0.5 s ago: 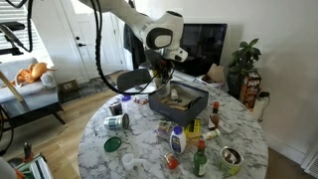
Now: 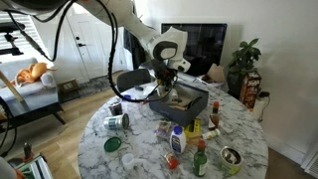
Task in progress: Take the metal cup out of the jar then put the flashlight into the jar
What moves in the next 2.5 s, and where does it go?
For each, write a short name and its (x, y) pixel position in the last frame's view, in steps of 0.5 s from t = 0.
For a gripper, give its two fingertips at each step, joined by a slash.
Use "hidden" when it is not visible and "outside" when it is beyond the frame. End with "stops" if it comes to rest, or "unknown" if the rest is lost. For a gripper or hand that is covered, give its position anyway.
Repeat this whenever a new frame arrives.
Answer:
yellow and black flashlight: (161, 88) (162, 92) stops
gripper: (167, 92)/(167, 91) (168, 99)/(168, 99) (173, 101)/(170, 96) (179, 99)/(174, 90) (177, 84)/(170, 77) (157, 68)/(146, 64)

